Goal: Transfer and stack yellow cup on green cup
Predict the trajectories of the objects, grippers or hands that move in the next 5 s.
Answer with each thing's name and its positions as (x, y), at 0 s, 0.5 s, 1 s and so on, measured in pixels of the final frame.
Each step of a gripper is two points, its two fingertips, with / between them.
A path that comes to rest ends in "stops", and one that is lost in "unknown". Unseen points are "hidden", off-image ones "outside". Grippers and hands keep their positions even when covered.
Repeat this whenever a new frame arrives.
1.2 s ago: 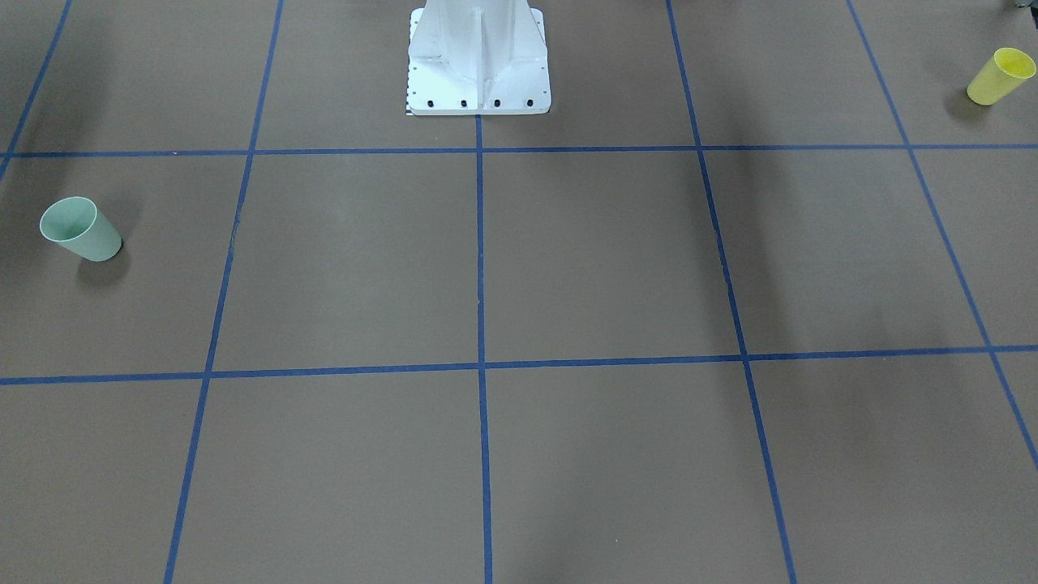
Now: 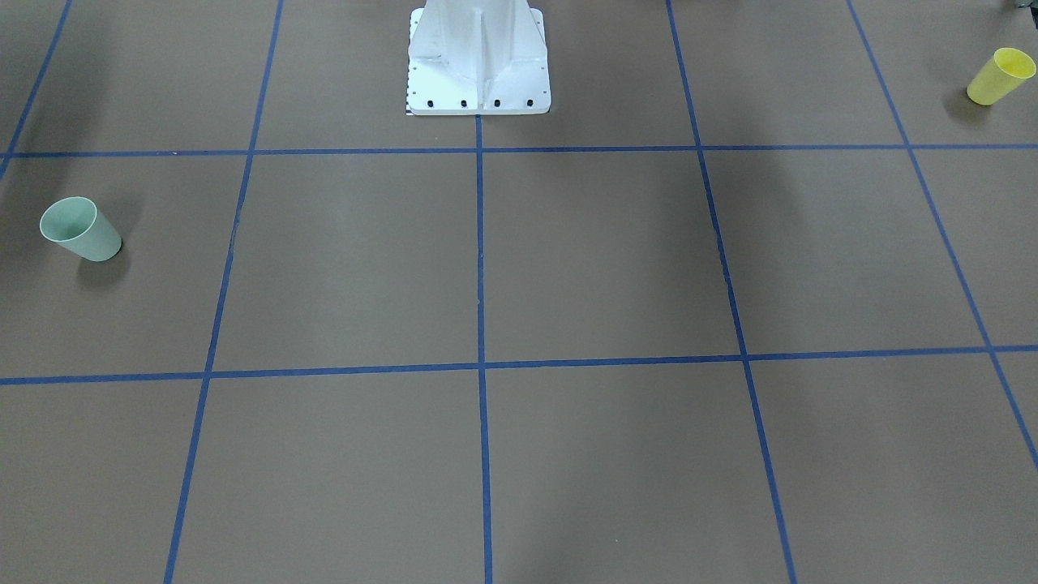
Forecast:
robot's left gripper: outside outside outside outside outside outside outside outside (1020, 22)/outside (1009, 55)/outside (979, 66)/(1013, 100)

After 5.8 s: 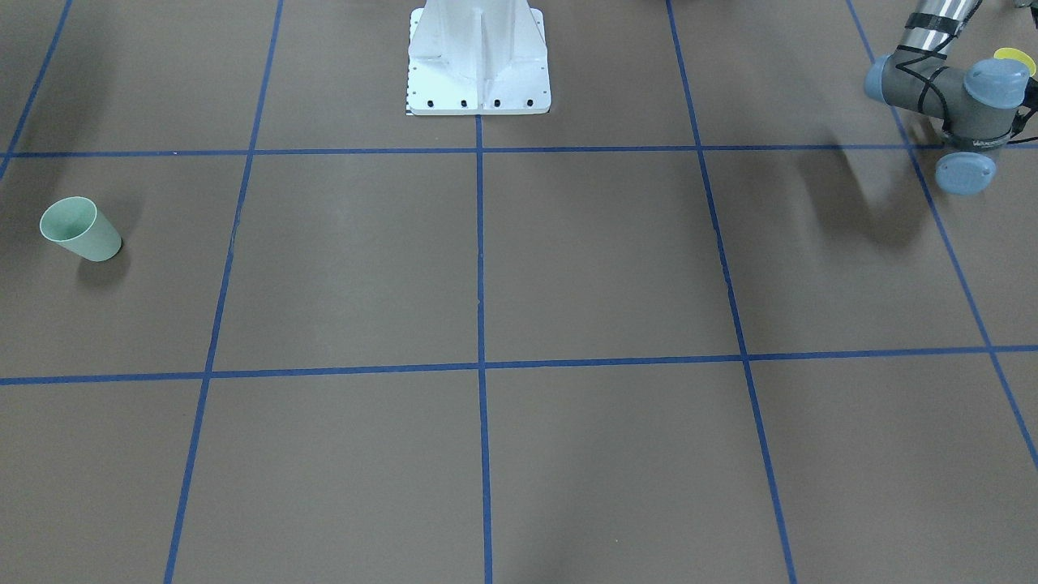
robot's left gripper: (974, 72)/(1010, 100) (974, 61)/(1013, 85) (981, 56)/(1021, 78) (983, 56)/(1023, 77) (988, 58)/(1024, 77) (1003, 52)/(1032, 70) outside outside outside outside outside

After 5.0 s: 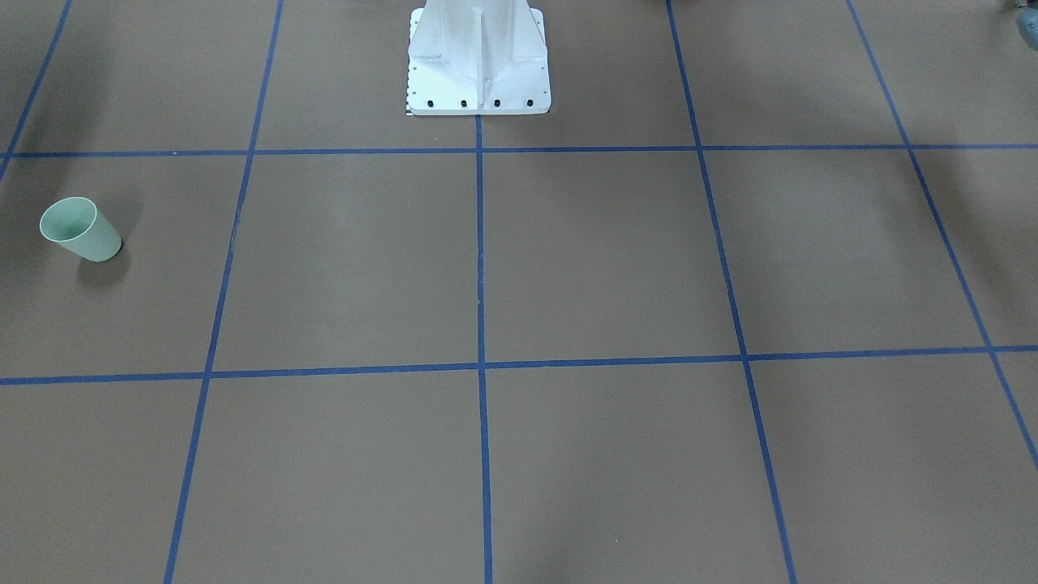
yellow cup: hidden hidden hidden hidden hidden (1015, 159) (817, 140) (620, 121) (473, 114) (477, 141) (481, 159)
robot's left gripper: outside outside outside outside outside outside/(984, 152) (738, 209)/(709, 158) (526, 148)/(510, 98) (460, 143)/(446, 93) (469, 177)/(452, 130) (479, 193)/(463, 150)
robot's right gripper: outside outside outside outside outside outside outside outside (74, 234)/(17, 262) (211, 184)/(146, 213) (354, 148)/(280, 171)

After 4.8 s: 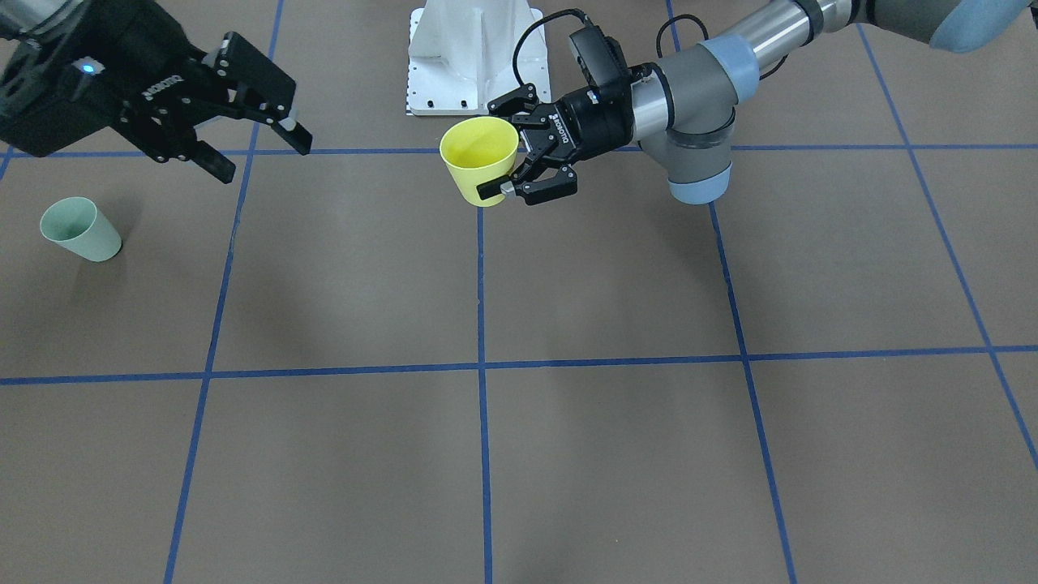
yellow cup: (480, 159) (483, 160) (485, 160) (486, 159) (485, 157) (485, 157) (473, 167) (426, 193) (337, 239) (224, 262) (101, 276)
robot's left gripper: (477, 189)/(460, 146) (480, 192)/(465, 150) (482, 190)/(467, 148) (481, 187)/(467, 145) (480, 184)/(466, 142) (480, 184)/(465, 142) (483, 189)/(467, 141) (492, 200)/(472, 144) (505, 224)/(476, 169) (538, 280)/(500, 229) (665, 358)/(614, 316)
robot's right gripper: (309, 152)/(238, 178) (411, 149)/(337, 168) (458, 146)/(386, 166) (477, 150)/(407, 169) (477, 159)/(415, 175) (469, 168)/(447, 174) (459, 175)/(455, 176) (420, 199)/(417, 200) (331, 246)/(328, 246) (182, 281)/(178, 281) (43, 287)/(39, 287)

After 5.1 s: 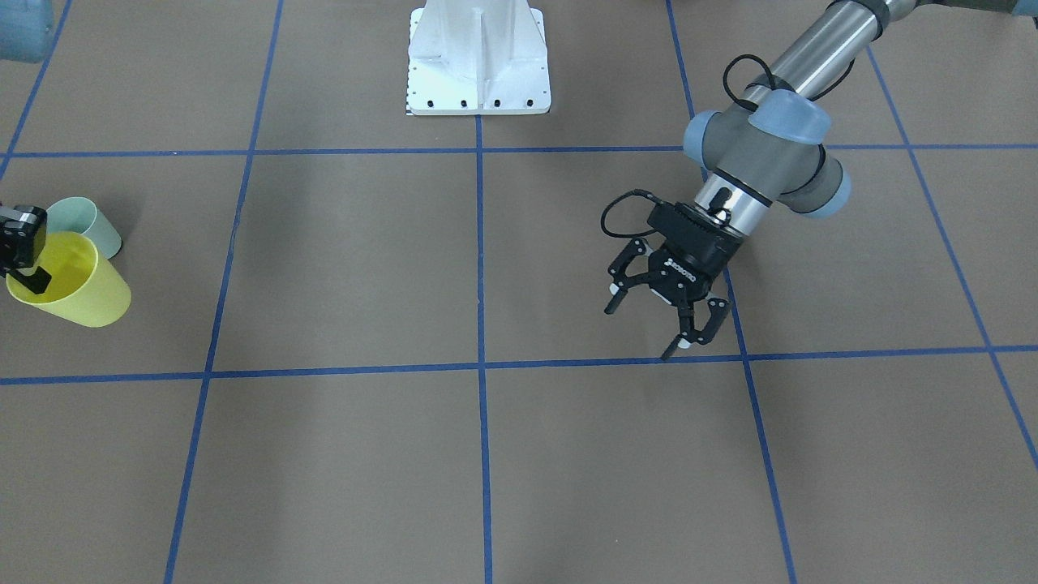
yellow cup: (71, 279) (20, 234) (0, 213) (0, 206) (0, 197) (3, 179) (18, 186) (32, 193) (44, 198) (57, 208) (71, 221)
robot's left gripper: (703, 369)/(650, 329) (899, 381)/(831, 350) outside/(1005, 303) outside outside outside outside/(1036, 198) stops
robot's right gripper: (17, 282)/(13, 282) outside outside outside outside outside (18, 199)/(15, 200) (16, 202)/(13, 203) (22, 207)/(19, 207) (32, 209)/(28, 210) (49, 206)/(3, 216)

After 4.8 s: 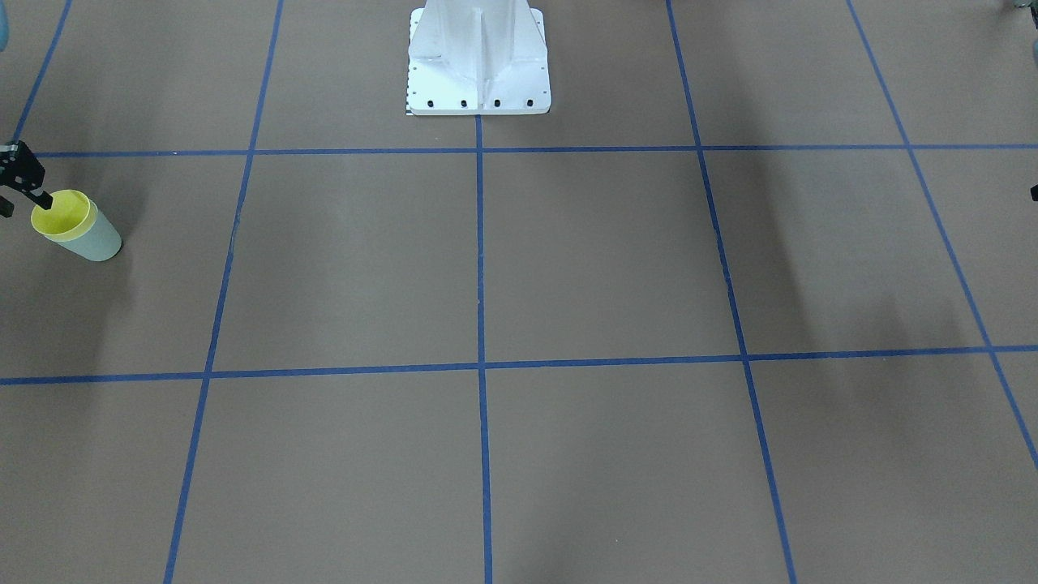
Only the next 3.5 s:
robot's right gripper: (49, 206)/(13, 213) (11, 210)/outside outside outside stops

